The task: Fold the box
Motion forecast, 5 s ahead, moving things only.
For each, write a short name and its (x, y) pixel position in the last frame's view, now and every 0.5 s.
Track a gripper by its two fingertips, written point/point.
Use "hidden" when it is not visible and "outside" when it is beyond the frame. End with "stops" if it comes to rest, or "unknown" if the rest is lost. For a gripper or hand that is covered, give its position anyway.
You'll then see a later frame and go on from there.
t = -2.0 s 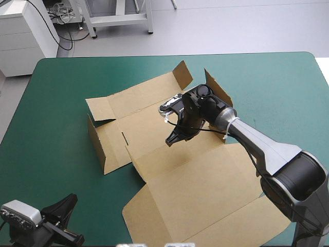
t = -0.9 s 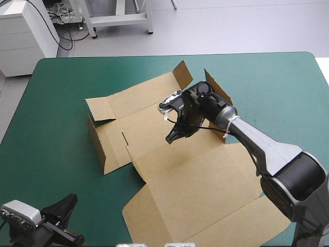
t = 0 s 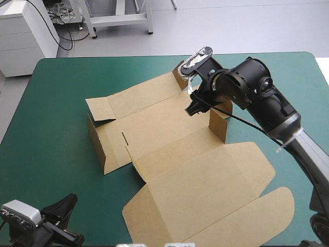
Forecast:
brown cardboard box: (184, 163) (184, 163) (184, 163) (184, 163) (184, 163) (186, 163) (184, 170) (186, 165) (172, 170) stops
right gripper: (203, 110)/(218, 95) (225, 98)/(242, 84) (226, 106)/(243, 93) (218, 121)/(232, 110) (214, 126)/(224, 119) (214, 125)/(217, 122) (200, 124)/(202, 121) (194, 114)/(195, 111) (174, 122)/(174, 118) (185, 124)/(193, 104) (240, 128)/(270, 94)

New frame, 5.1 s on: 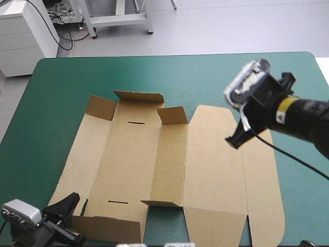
left gripper: (75, 193)/(78, 195) (75, 193)/(80, 195) (65, 190)/(91, 201) (75, 173)/(93, 184) (85, 156)/(95, 167) (85, 142)/(90, 153) (53, 137)/(60, 149) (77, 172)/(63, 179) (88, 171)/(80, 174) (90, 173)/(87, 174) (90, 163)/(87, 164)
right gripper: (248, 129)/(282, 93) (257, 176)/(260, 173) (258, 191)/(260, 188) stops

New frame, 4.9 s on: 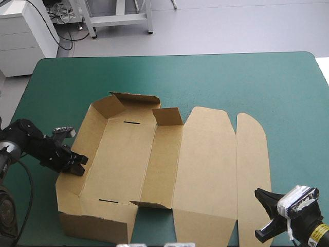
brown cardboard box: (166, 171) (180, 159) (182, 166) (183, 173) (182, 175) stops
left gripper: (82, 172)/(79, 173) (118, 132)/(115, 130) (134, 125)/(131, 122) (146, 120)/(145, 116) (144, 123)/(143, 119) (145, 125)/(144, 121) (146, 127)/(146, 123) stops
right gripper: (256, 192)/(258, 189) (256, 192)/(258, 189) (256, 192)/(258, 189) (256, 192)/(259, 189) (256, 189)/(261, 186) (259, 184)/(270, 178) (264, 178)/(283, 168) (261, 151)/(285, 141) (250, 107)/(277, 98) (241, 82)/(268, 74) (234, 95)/(258, 86)

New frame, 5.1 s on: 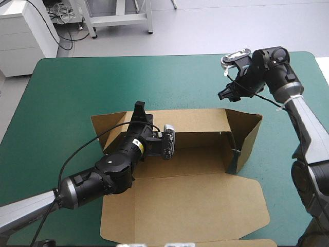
brown cardboard box: (183, 178) (182, 178) (181, 178) (180, 179) (180, 179) (179, 179) (179, 179) (178, 178) (179, 174) (183, 171) (193, 168)
left gripper: (147, 130)/(146, 126) (147, 130)/(146, 126) (147, 130)/(146, 126) (147, 130)/(146, 126) (147, 130)/(146, 126) (147, 130)/(146, 126) (148, 133)/(148, 123) (151, 141)/(155, 118) (174, 150)/(178, 134) (171, 167)/(169, 145) (127, 134)/(108, 105)
right gripper: (232, 99)/(254, 90) (229, 118)/(244, 111) (226, 137)/(234, 132) (224, 151)/(226, 148) (220, 151)/(223, 149) (216, 150)/(225, 146) (219, 145)/(232, 142) (222, 143)/(227, 142) (222, 134)/(227, 133) (221, 127)/(226, 125) (227, 118)/(232, 116)

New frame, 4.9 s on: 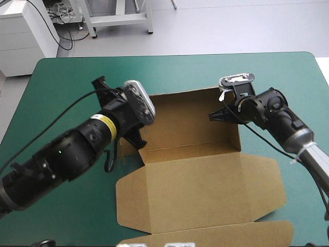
brown cardboard box: (193, 170) (190, 164) (194, 165) (195, 165) (195, 165) (196, 164) (201, 154) (211, 131) (215, 129) stops
left gripper: (135, 130)/(114, 96) (101, 148)/(85, 138) (70, 172)/(66, 170) (66, 174)/(63, 172) (66, 174)/(63, 172) (66, 174)/(63, 172) (67, 174)/(62, 172) (72, 176)/(59, 170) (85, 172)/(56, 160) (89, 146)/(63, 139) (90, 114)/(70, 107)
right gripper: (228, 119)/(233, 118) (224, 111)/(229, 110) (221, 108)/(232, 106) (224, 79)/(246, 73) (222, 105)/(240, 99) (220, 116)/(233, 111) (232, 102)/(236, 101) (255, 86)/(260, 85) (261, 85)/(266, 84) stops

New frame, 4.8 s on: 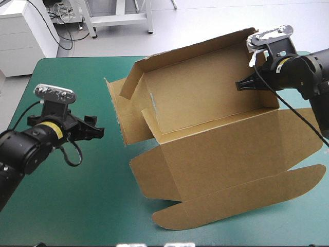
brown cardboard box: (215, 129) (218, 126) (214, 124) (202, 127) (201, 130) (207, 131) (197, 141) (188, 150) (183, 155) (178, 160) (179, 161)
left gripper: (94, 119)/(69, 113) (83, 106)/(70, 98) (92, 106)/(87, 99) (123, 112)/(121, 109) (136, 101)/(134, 98) (138, 91)/(137, 88) (133, 100)/(129, 98) (128, 109)/(122, 109) (130, 112)/(125, 112) (132, 115)/(128, 115) (137, 118)/(125, 116)
right gripper: (261, 85)/(266, 84) (266, 84)/(270, 82) (264, 82)/(268, 81) (253, 84)/(258, 83) (246, 87)/(251, 86) (244, 86)/(249, 85) (231, 91)/(235, 89) (217, 95)/(222, 94) (213, 102)/(218, 101) (209, 109)/(214, 108) (203, 103)/(216, 101)

